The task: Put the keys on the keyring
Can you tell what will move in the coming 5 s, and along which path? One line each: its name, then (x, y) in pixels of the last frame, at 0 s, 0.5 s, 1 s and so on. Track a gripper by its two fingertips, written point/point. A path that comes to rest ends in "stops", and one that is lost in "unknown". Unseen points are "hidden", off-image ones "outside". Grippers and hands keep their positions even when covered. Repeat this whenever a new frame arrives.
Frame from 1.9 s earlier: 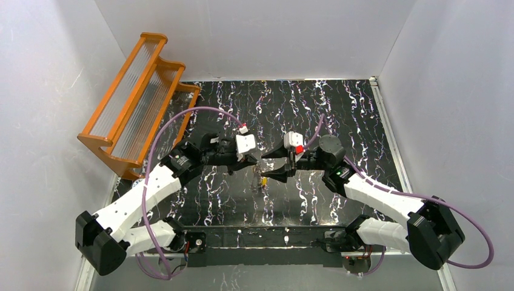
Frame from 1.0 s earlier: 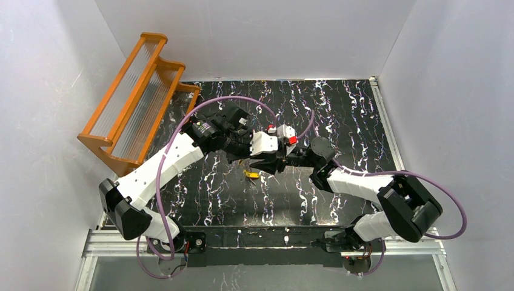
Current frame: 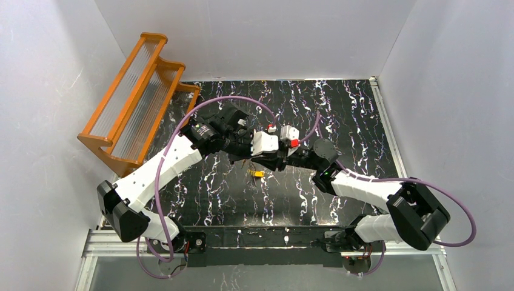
metal keyring plate: (250, 172) (250, 171) (252, 172) (256, 172) (258, 175) stops
robot's left gripper: (251, 157)/(251, 158) (250, 157)/(250, 158) (250, 157)/(250, 158) (246, 155)/(249, 168) (250, 160)/(252, 167) (254, 167)/(254, 170) (254, 172)/(254, 175) (251, 160)/(253, 168) (256, 168)/(256, 169) (257, 170)/(258, 176) (257, 163)/(258, 168)
robot's right gripper: (251, 158)/(252, 152) (251, 156)/(251, 155) (251, 156)/(251, 156) (255, 159)/(255, 159) (259, 164)/(259, 164) (259, 166)/(259, 166) stops

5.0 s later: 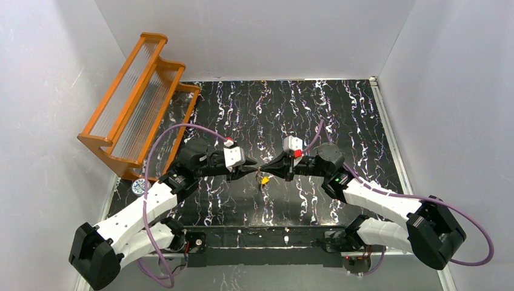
metal keyring plate: (259, 178) (259, 177) (254, 173) (249, 173) (251, 174) (253, 176) stops
robot's left gripper: (257, 163)/(258, 168) (258, 167)/(259, 169) (255, 158)/(255, 160) (249, 163)/(249, 164) (252, 163)/(252, 165) (246, 159)/(247, 168) (247, 157)/(251, 166) (253, 165)/(254, 167) (254, 168)/(254, 169) (252, 168)/(252, 171) (249, 160)/(251, 168)
robot's right gripper: (260, 168)/(260, 168) (260, 167)/(260, 167) (259, 166)/(261, 153) (255, 164)/(255, 158) (253, 163)/(253, 163) stops

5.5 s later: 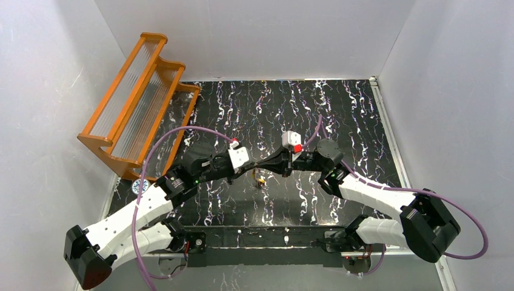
yellow-headed key: (261, 182) (257, 176) (254, 173) (251, 173) stops
robot's left gripper: (255, 164)/(256, 166) (254, 158)/(254, 159) (243, 157)/(244, 158) (246, 158)/(246, 160) (247, 160)/(247, 161) (241, 161)/(243, 168) (244, 162)/(245, 167) (244, 161)/(245, 166) (244, 156)/(245, 161) (246, 161)/(246, 164) (246, 164)/(246, 166)
robot's right gripper: (256, 164)/(256, 164) (257, 164)/(259, 152) (254, 161)/(255, 158) (250, 164)/(250, 158) stops

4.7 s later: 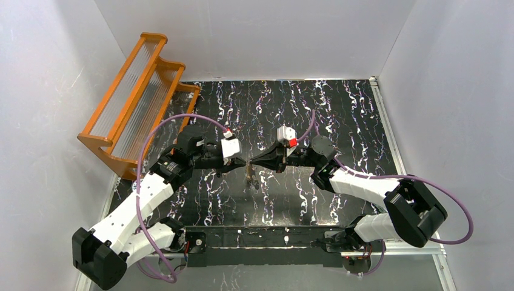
metal keyring plate: (251, 176) (251, 176) (251, 176) (252, 177) (253, 177) (255, 180) (257, 181) (260, 177) (270, 176) (279, 174) (279, 174)
yellow-headed key: (250, 171) (250, 171) (249, 171) (249, 171) (249, 172) (251, 177) (252, 179) (259, 175) (275, 169) (288, 163) (288, 163)
robot's left gripper: (246, 163)/(246, 164) (246, 165)/(246, 166) (243, 156)/(245, 163) (246, 161)/(247, 162) (247, 165)/(247, 166) (252, 167)/(252, 168) (247, 157)/(249, 163) (221, 139)/(240, 156) (213, 143)/(235, 150) (177, 154)/(200, 152) (178, 149)/(200, 148)
robot's right gripper: (250, 160)/(250, 160) (250, 160)/(250, 160) (250, 160)/(250, 160) (250, 159)/(250, 159) (250, 161)/(250, 161) (250, 165)/(250, 165) (250, 167)/(250, 167) (253, 164)/(253, 163) (276, 149)/(285, 140) (312, 143)/(333, 140) (326, 151)/(347, 150)

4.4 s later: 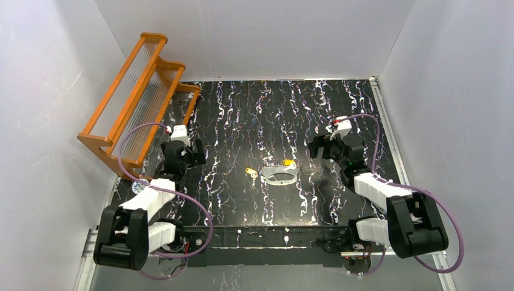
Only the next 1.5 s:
robot's right gripper: (309, 143)/(328, 140) (325, 153)/(347, 153) (332, 147)/(353, 148) (333, 142)/(354, 144)

